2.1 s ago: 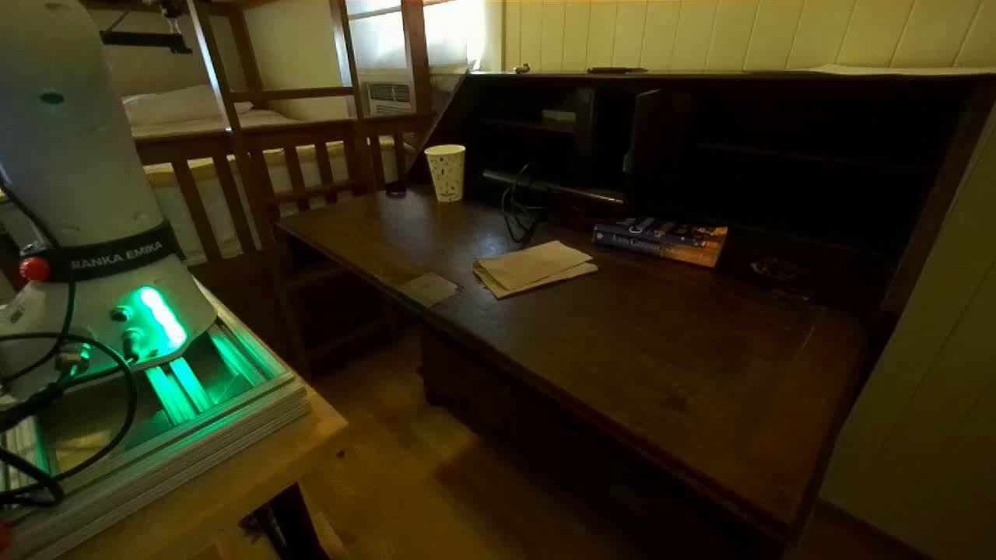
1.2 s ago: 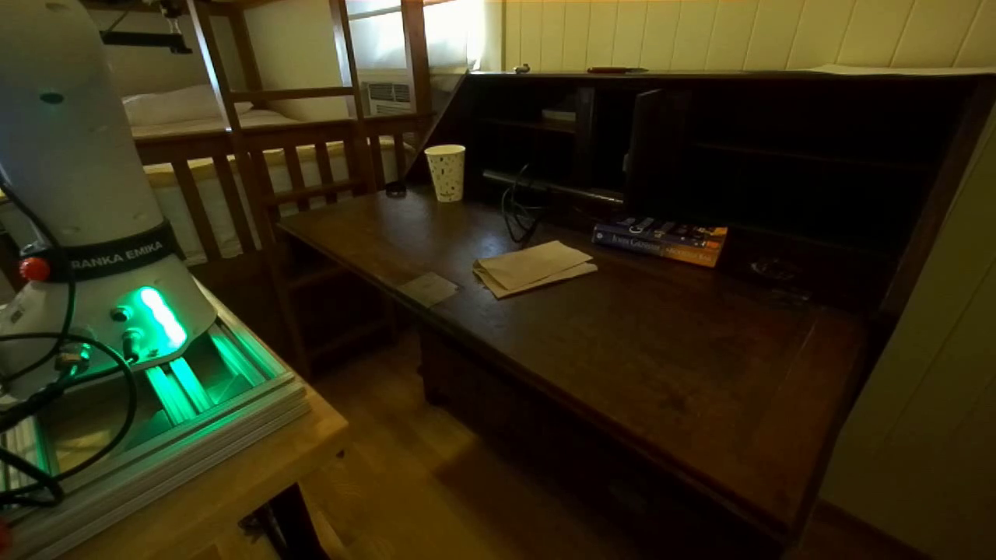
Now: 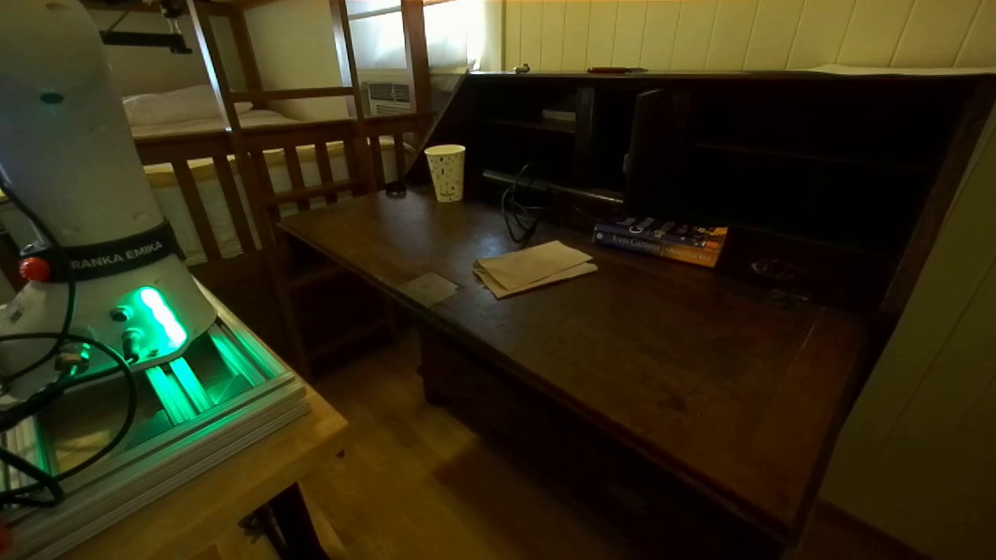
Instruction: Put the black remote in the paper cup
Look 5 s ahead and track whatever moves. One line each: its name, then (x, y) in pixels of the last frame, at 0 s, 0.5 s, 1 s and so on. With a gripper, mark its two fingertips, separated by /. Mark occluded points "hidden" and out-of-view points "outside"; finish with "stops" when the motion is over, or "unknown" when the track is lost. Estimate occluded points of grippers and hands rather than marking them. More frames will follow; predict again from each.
gripper: outside outside outside outside (478, 59)/(478, 58) (486, 68)/(488, 64) (493, 105)/(509, 97) (504, 142)/(516, 132) (510, 154)/(521, 143) (523, 183)/(529, 169) (530, 194)/(533, 179)

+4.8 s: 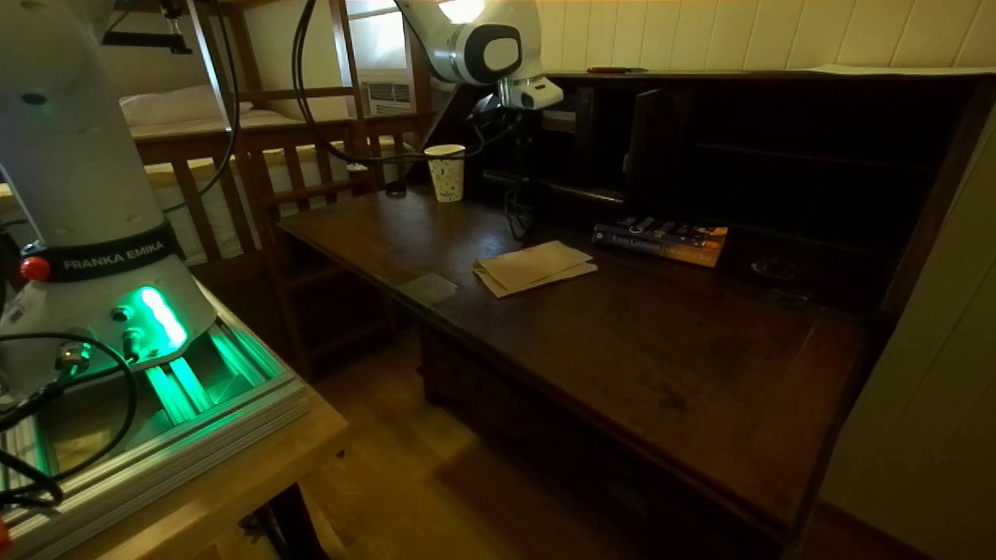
black remote: (517, 182) (517, 182) (521, 160) (527, 135) (520, 144) (511, 161) (502, 178) (494, 193) (490, 206) (495, 213) (495, 213)
black cable: (523, 208) (526, 207) (539, 189) (553, 169) (551, 177) (545, 192) (539, 206) (539, 208) stops
gripper: (528, 190)/(532, 174) (533, 195)/(535, 187) (536, 180)/(538, 176) (546, 131)/(545, 127) (527, 123)/(524, 120) (519, 150)/(518, 148) (525, 166)/(523, 166) (512, 197)/(510, 195) (509, 180)/(507, 179) (497, 156)/(498, 158) (494, 166)/(482, 169)

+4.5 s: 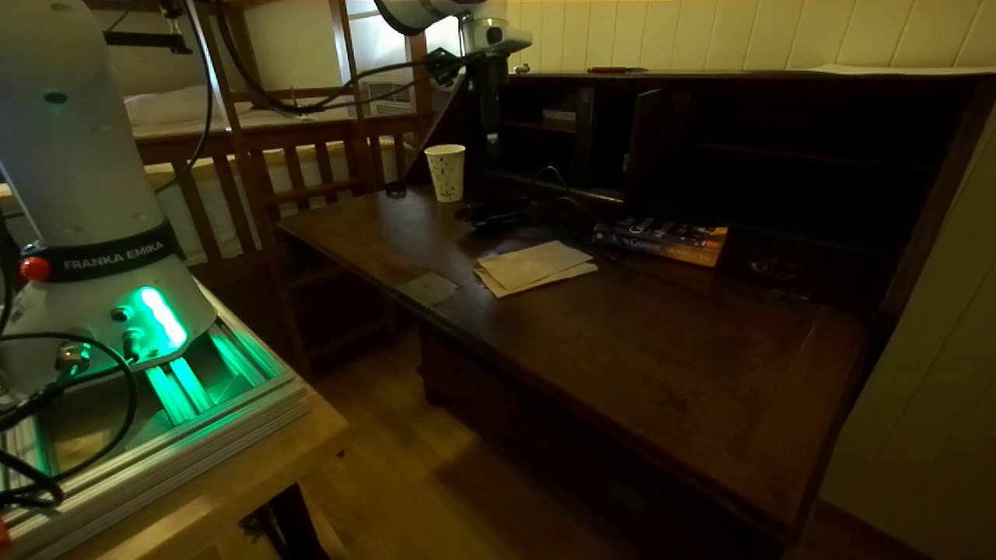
black remote: (495, 213) (495, 213) (495, 213) (495, 213) (495, 213) (495, 213) (495, 213) (494, 210) (506, 158) (512, 111) (504, 91)
gripper: (496, 157)/(497, 158) (494, 166)/(482, 170) (495, 168)/(477, 172) (484, 185)/(461, 191) (489, 195)/(460, 205) (489, 201)/(459, 214) (484, 215)/(455, 226) (481, 223)/(467, 228) (498, 187)/(488, 191) (496, 145)/(488, 145) (474, 128)/(471, 122)

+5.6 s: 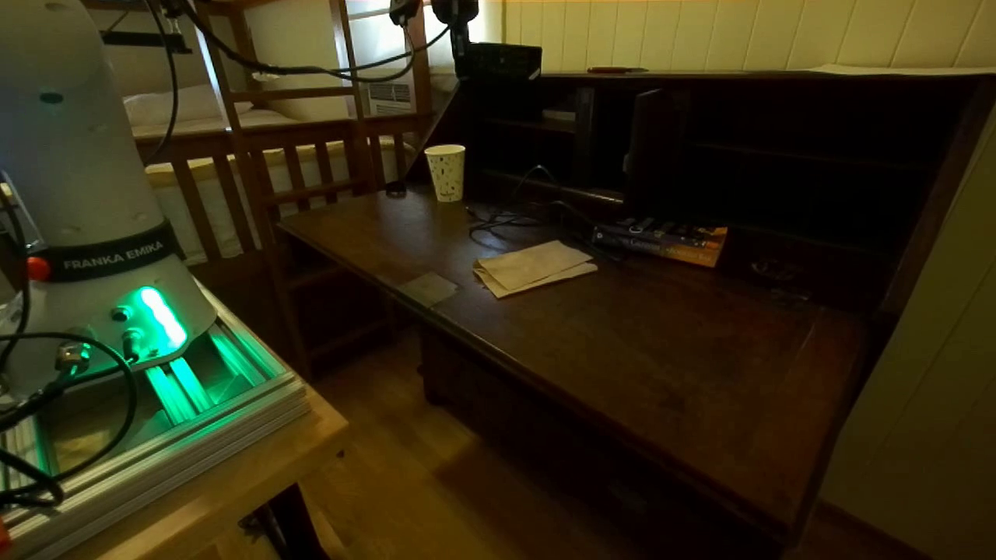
black remote: (498, 61) (482, 51) (465, 40) (436, 29) (421, 33) (409, 60) (411, 82) (420, 97) (429, 109) (437, 112) (435, 117)
gripper: (467, 88)/(466, 79) (459, 87)/(459, 76) (431, 49)/(432, 36) (390, 16)/(393, 2) (376, 12)/outside (364, 34)/(371, 22) (370, 69)/(379, 59) (389, 80)/(398, 69) (402, 81)/(412, 71) (412, 70)/(423, 62) (412, 77)/(425, 71)

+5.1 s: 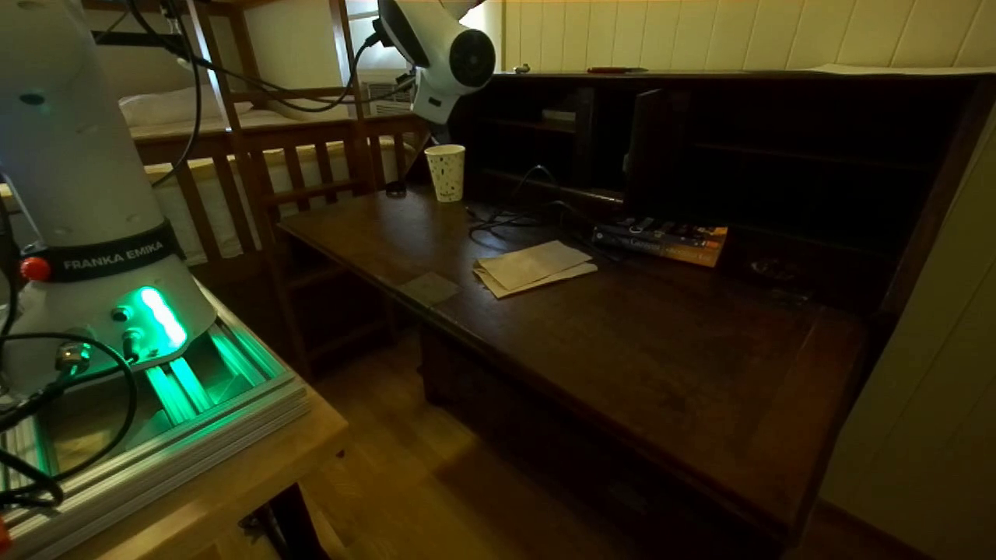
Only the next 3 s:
black remote: (434, 118) (435, 126) (437, 134) (438, 141) (442, 151) stops
gripper: (412, 79)/(424, 73) (409, 88)/(421, 83) (415, 99)/(428, 95) (418, 106)/(430, 102) (428, 125)/(440, 121) (427, 128)/(453, 123) (413, 105)/(450, 96)

